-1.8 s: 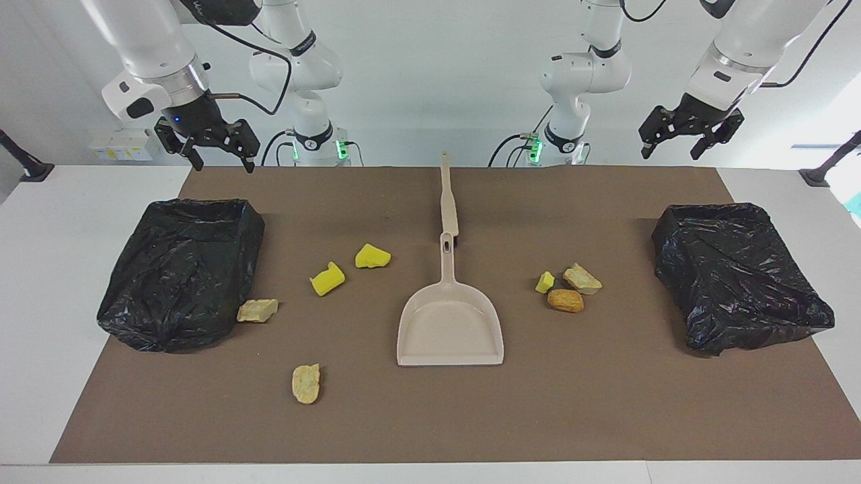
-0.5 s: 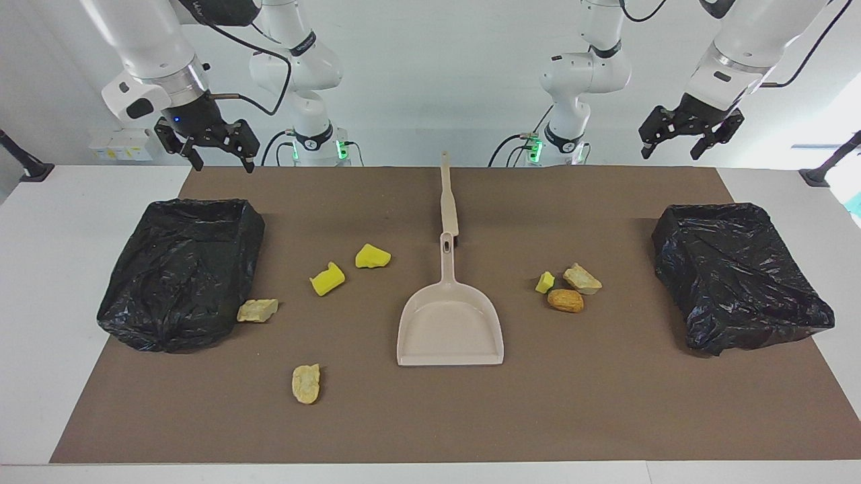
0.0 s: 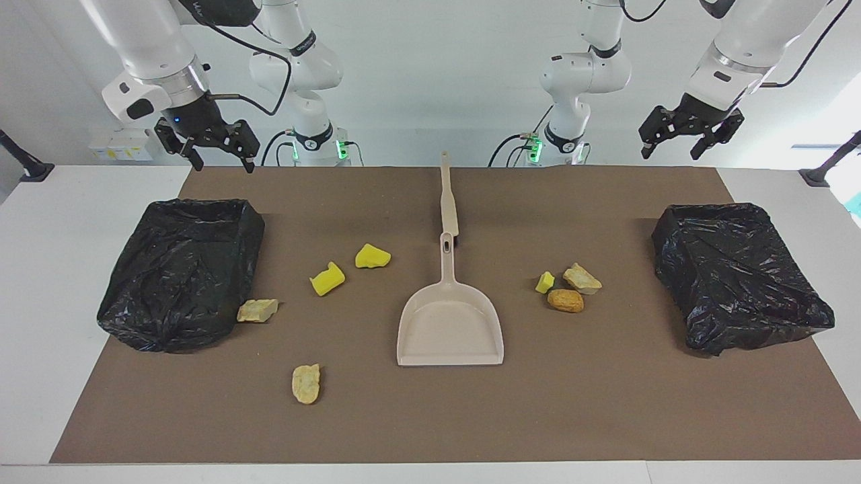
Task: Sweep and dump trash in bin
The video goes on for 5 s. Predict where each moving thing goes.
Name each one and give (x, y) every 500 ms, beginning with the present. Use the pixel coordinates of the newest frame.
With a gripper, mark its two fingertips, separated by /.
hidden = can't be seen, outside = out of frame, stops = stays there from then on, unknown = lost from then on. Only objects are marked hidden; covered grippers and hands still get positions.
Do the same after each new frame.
beige dustpan: (449, 319) (449, 319) (449, 319) (449, 319) (449, 319) (449, 319) (449, 319) (449, 319) (450, 319) (454, 318) (428, 316)
robot's left gripper: (648, 155)/(694, 155) (648, 155)/(694, 155) (648, 156)/(694, 156) (648, 156)/(694, 156) (647, 156)/(694, 157) (646, 156)/(692, 157) (647, 158)/(694, 158) (647, 158)/(693, 158) (647, 158)/(693, 158) (637, 157)/(682, 157) (582, 153)/(625, 155)
robot's right gripper: (202, 168)/(249, 170) (203, 168)/(250, 170) (212, 168)/(260, 169) (236, 182)/(284, 180) (296, 217)/(342, 215) (379, 243)/(421, 243) (411, 249)/(450, 250) (429, 254)/(463, 254) (436, 257)/(453, 257) (444, 256)/(456, 256) (406, 253)/(419, 251)

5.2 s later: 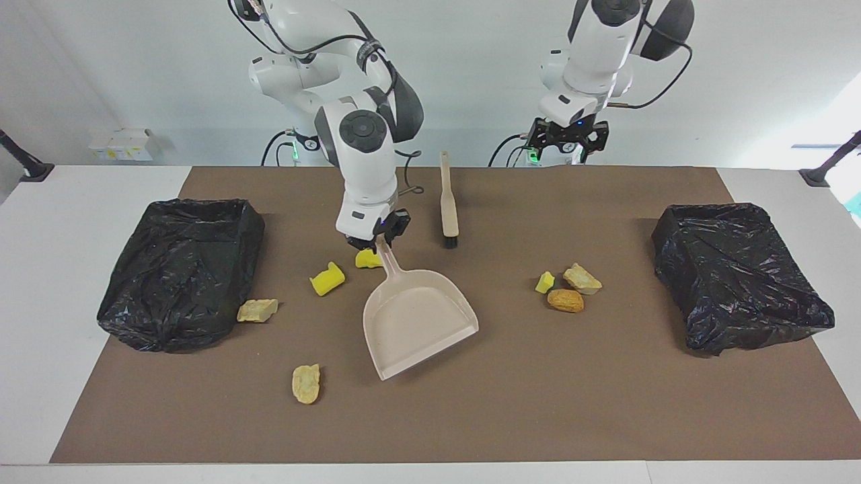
beige dustpan: (416, 315) (405, 297) (397, 277) (392, 268) (390, 265) (392, 266) (403, 268) (423, 273) (429, 274) (435, 273) (438, 273)
beige hand brush: (448, 204) (448, 204) (448, 204) (448, 204) (449, 205) (455, 207) (508, 220) (593, 247) (623, 271) (594, 275) (548, 270)
small yellow-green sponge piece: (545, 282) (545, 282) (545, 282) (545, 282) (545, 282) (545, 282) (545, 282) (545, 282) (545, 282) (533, 278) (511, 269)
pale beige food chunk: (583, 278) (583, 278) (583, 278) (583, 278) (583, 278) (583, 278) (583, 278) (583, 278) (583, 278) (565, 273) (531, 262)
golden brown bread roll: (565, 300) (565, 300) (565, 300) (565, 300) (565, 300) (565, 300) (565, 300) (565, 300) (565, 300) (550, 295) (522, 287)
robot's left gripper: (541, 158)/(581, 160) (475, 165)/(511, 167) (433, 184)/(465, 186) (427, 176)/(458, 179) (436, 179)/(452, 180) (450, 177)/(459, 178) (492, 182)/(502, 181) (575, 204)/(586, 203) (627, 231)/(638, 231) (592, 240)/(602, 241) (546, 234)/(556, 235)
robot's right gripper: (376, 251)/(388, 247) (344, 259)/(353, 250) (316, 267)/(319, 255) (324, 265)/(325, 253) (323, 264)/(324, 252) (324, 265)/(325, 253) (340, 264)/(341, 252) (358, 272)/(359, 262) (364, 273)/(365, 263) (370, 273)/(371, 263) (374, 273)/(375, 263)

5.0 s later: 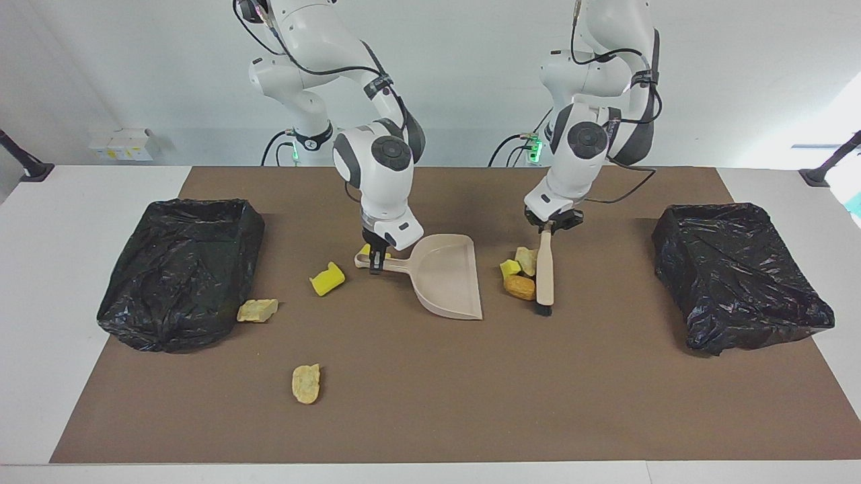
beige dustpan: (439, 273) (440, 273) (441, 273) (439, 278) (435, 281) (372, 278) (299, 268) (206, 244) (147, 237) (137, 233) (127, 228)
beige hand brush: (545, 270) (507, 252) (477, 236) (493, 240) (498, 235) (499, 219) (471, 214) stops
small yellow-green sponge piece: (510, 269) (470, 263) (436, 259) (434, 264) (430, 267) (369, 261) (297, 249) (206, 226) (151, 218) (167, 228) (158, 226)
pale beige food chunk: (529, 261) (494, 254) (464, 249) (459, 255) (457, 258) (399, 252) (331, 241) (242, 219) (183, 218) (205, 225) (211, 221)
golden brown bread roll: (521, 286) (484, 277) (452, 269) (452, 274) (449, 275) (388, 272) (316, 261) (225, 239) (168, 238) (204, 259) (214, 263)
robot's left gripper: (542, 232)/(552, 234) (486, 208)/(495, 210) (466, 199)/(476, 200) (478, 205)/(488, 206) (499, 187)/(509, 186) (472, 180)/(481, 179) (457, 181)/(466, 181) (460, 186)/(469, 186) (461, 190)/(470, 190) (455, 192)/(480, 191) (472, 208)/(503, 203)
robot's right gripper: (374, 273)/(375, 263) (377, 273)/(378, 263) (377, 274)/(378, 264) (373, 277)/(375, 266) (356, 278)/(358, 267) (299, 277)/(302, 265) (212, 266)/(217, 253) (112, 236)/(118, 224) (48, 205)/(57, 194) (49, 191)/(57, 179) (14, 171)/(23, 159)

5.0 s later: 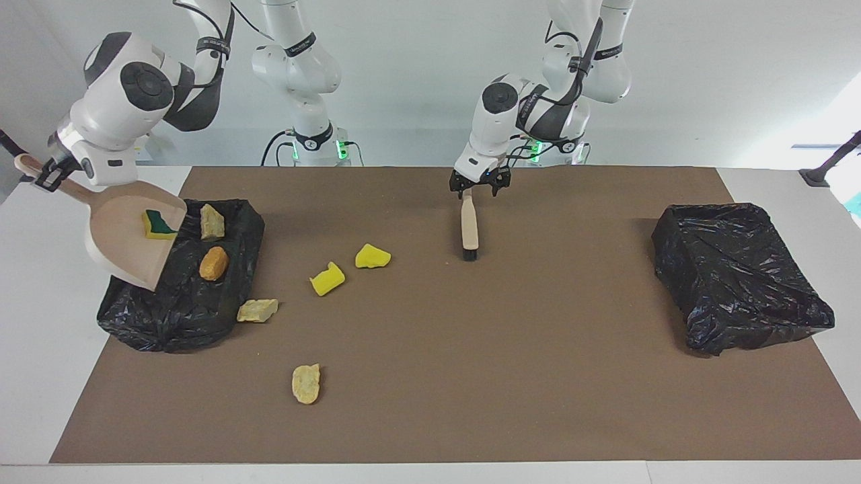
beige dustpan: (128, 229) (120, 227) (121, 229) (136, 237) (131, 227) (184, 230) (229, 236) (271, 263) (324, 285) (393, 295) (445, 309)
small yellow-green sponge piece: (159, 226) (154, 224) (157, 228) (178, 239) (193, 238) hidden hidden (195, 238) stops
robot's left gripper: (469, 205)/(501, 201) (519, 221)/(552, 216) (568, 215)/(602, 214) (630, 193)/(669, 195) (660, 151)/(707, 154) (663, 157)/(709, 159) (661, 161)/(707, 164) stops
robot's right gripper: (17, 173)/(27, 162) (38, 183)/(45, 171) (9, 169)/(15, 156) (53, 197)/(58, 184) (38, 182)/(42, 169) (94, 194)/(101, 183) (151, 207)/(159, 196) (206, 209)/(219, 202) (292, 216)/(306, 213) (382, 226)/(395, 225) (444, 243)/(457, 243)

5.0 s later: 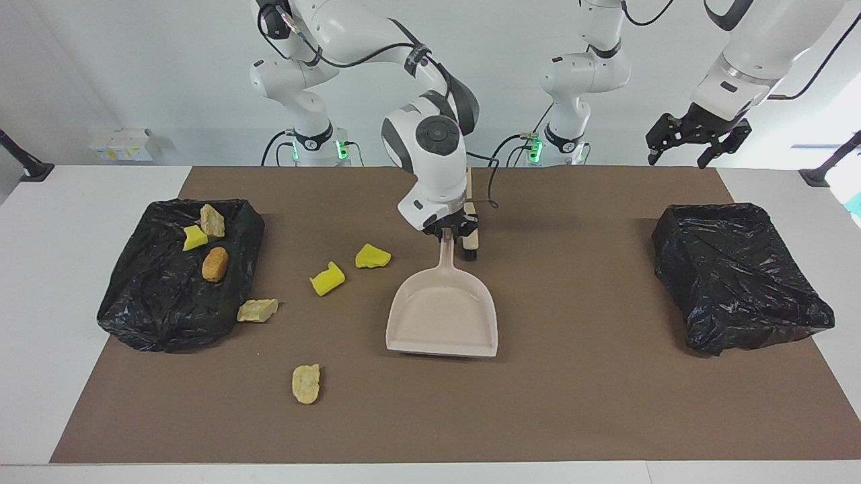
beige dustpan: (443, 307) (458, 325) (457, 325) (457, 325) (457, 325) (457, 325) (457, 325) (457, 325) (458, 324) (462, 325) (472, 318)
beige hand brush: (468, 216) hidden hidden (468, 216) (468, 216) (468, 216) (468, 216) hidden hidden (423, 207) (363, 214)
robot's left gripper: (655, 162)/(701, 164) (655, 162)/(701, 164) (655, 162)/(701, 164) (643, 183)/(691, 186) (578, 226)/(623, 231) (483, 261)/(523, 263) (454, 259)/(492, 263) (443, 265)/(478, 268) (451, 263)/(463, 264) (465, 258)/(478, 260) (511, 243)/(524, 249)
robot's right gripper: (441, 240)/(453, 241) (453, 262)/(468, 263) (444, 255)/(482, 257) (456, 210)/(493, 209) (454, 188)/(488, 188) (453, 182)/(480, 183) (456, 186)/(475, 186) (461, 187)/(469, 187) (449, 177)/(458, 178) (412, 168)/(421, 170) (358, 180)/(367, 184)

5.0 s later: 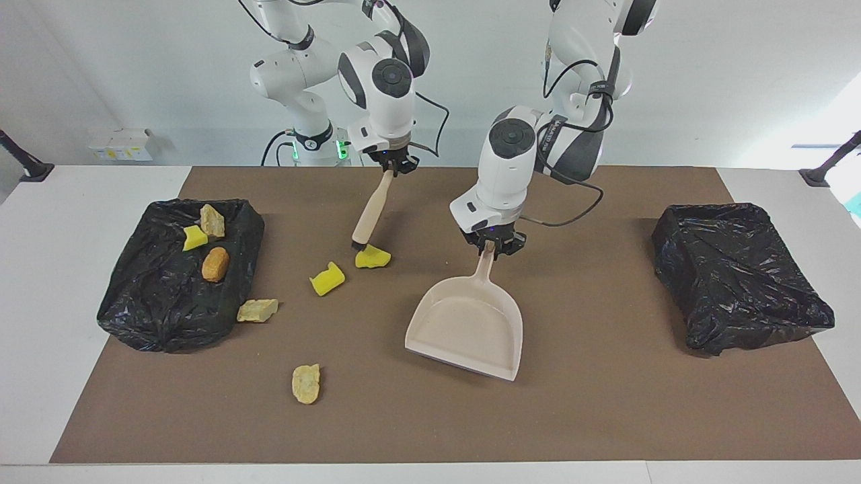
beige dustpan: (467, 321) (535, 277) (535, 261) (526, 258) (503, 252) (497, 254) (490, 257) (486, 259) stops
beige hand brush: (371, 211) (268, 247) (245, 271) (257, 274) (305, 276) (342, 267) (378, 259) (442, 247) (427, 249) (385, 262) (329, 286)
pale beige food chunk: (257, 311) (257, 311) (257, 311) (268, 309) (310, 304) (349, 295) (391, 287) (460, 275) (482, 273) (485, 275) (489, 279)
yellow sponge block: (327, 280) (327, 280) (327, 280) (327, 280) (333, 277) (358, 265) (394, 255) (466, 247) (491, 246) stops
yellow sponge wedge: (373, 257) (373, 257) (373, 257) (373, 257) (373, 256) (383, 254) (414, 249) (456, 239) (460, 241) (459, 245) (461, 249)
robot's left gripper: (505, 246)/(517, 251) (582, 221)/(593, 230) (601, 228)/(607, 240) (580, 225)/(584, 235) (560, 223)/(565, 233) (546, 226)/(552, 235) (539, 227)/(545, 236) stops
robot's right gripper: (364, 178)/(373, 182) (284, 201)/(294, 205) (253, 228)/(263, 231) (265, 241)/(275, 243) (310, 232)/(320, 232) (354, 224)/(364, 223) (393, 216)/(402, 215) (448, 206)/(458, 205) (431, 202)/(441, 201) (353, 228)/(364, 228) (281, 266)/(292, 265)

